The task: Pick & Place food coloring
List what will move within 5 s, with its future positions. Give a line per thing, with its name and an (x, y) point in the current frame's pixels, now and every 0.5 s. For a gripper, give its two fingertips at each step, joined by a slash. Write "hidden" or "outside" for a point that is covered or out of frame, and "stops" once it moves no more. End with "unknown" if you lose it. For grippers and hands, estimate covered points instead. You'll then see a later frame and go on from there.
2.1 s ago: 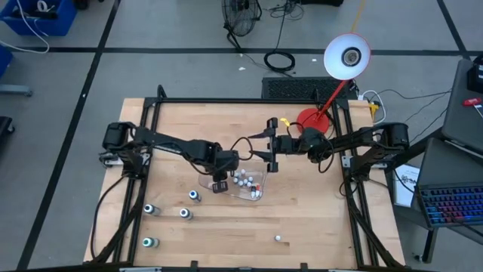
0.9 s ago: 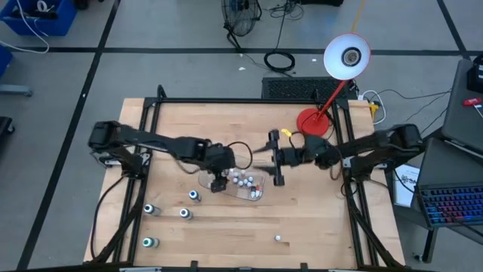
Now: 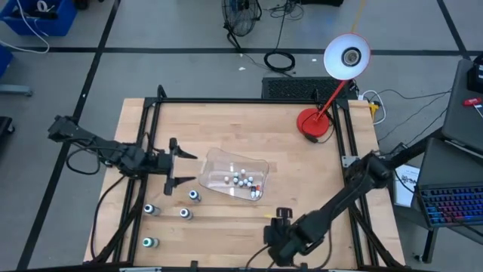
robot's right gripper: (275, 243)/(275, 231) (276, 240)/(278, 229) (277, 242)/(279, 231) (277, 243)/(279, 233) (276, 242)/(277, 235) (271, 240)/(271, 237) (236, 191)/(236, 188) (218, 169)/(218, 166) (232, 169)/(232, 167) stops

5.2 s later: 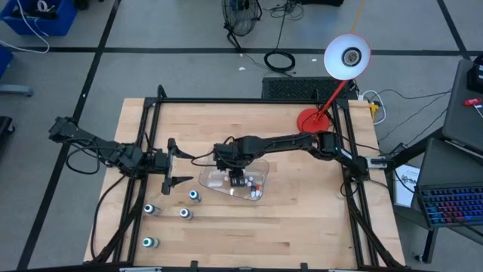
robot's left gripper: (196, 158)/(194, 177) (196, 158)/(194, 177) (196, 158)/(194, 177) (196, 158)/(194, 177) (196, 158)/(194, 177) (196, 157)/(195, 175) (203, 172)/(204, 189) (190, 186)/(197, 200) (190, 188)/(197, 202) (191, 190)/(196, 200) (194, 196)/(196, 203)
robot's right gripper: (232, 174)/(232, 166) (228, 165)/(229, 158) (264, 157)/(266, 150) (292, 151)/(294, 145) (302, 149)/(304, 143) (300, 156)/(301, 150) stops

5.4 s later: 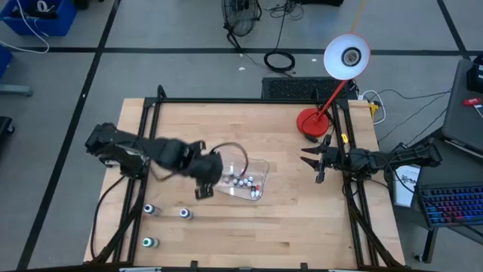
robot's left gripper: (211, 169)/(213, 176) (220, 155)/(221, 162) (223, 163)/(223, 169) (221, 158)/(222, 171) (207, 161)/(212, 177) (196, 200)/(197, 218) (185, 205)/(187, 219) (183, 207)/(185, 220) (189, 207)/(190, 214) (213, 183)/(213, 192) (211, 169)/(210, 177)

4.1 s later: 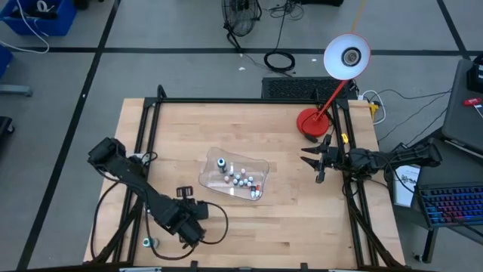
robot's left gripper: (192, 208)/(193, 216) (214, 172)/(214, 181) (212, 173)/(212, 181) (214, 176)/(214, 183) (214, 178)/(213, 186) (216, 178)/(216, 186) (216, 175)/(216, 188) (194, 171)/(198, 185) (155, 190)/(168, 198) (144, 201)/(159, 208) (143, 207)/(158, 211)

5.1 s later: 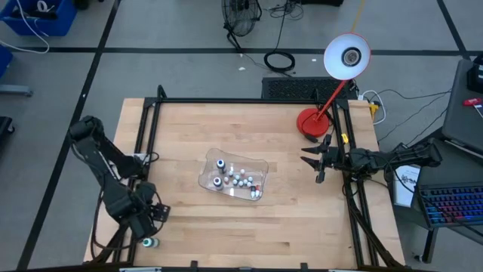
robot's left gripper: (142, 207)/(158, 211) (145, 207)/(158, 211) (146, 207)/(153, 210) (187, 190)/(191, 196) (229, 156)/(231, 163) (236, 157)/(236, 164) (231, 159)/(231, 166) (233, 155)/(234, 167) (229, 153)/(232, 170) (174, 205)/(186, 218) (142, 233)/(157, 238)

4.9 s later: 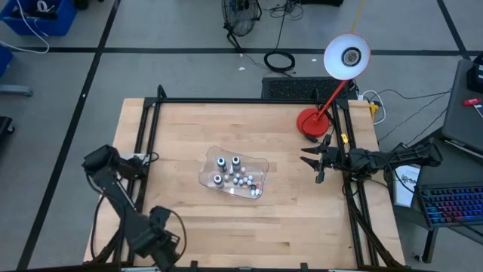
robot's left gripper: (144, 230)/(158, 236) (142, 237)/(157, 241) (142, 243)/(156, 246) (141, 242)/(154, 247) (166, 230)/(171, 234) (212, 181)/(215, 188) (218, 173)/(220, 179) (223, 178)/(224, 184) (221, 180)/(222, 186) (219, 178)/(220, 184) (218, 182)/(218, 188)

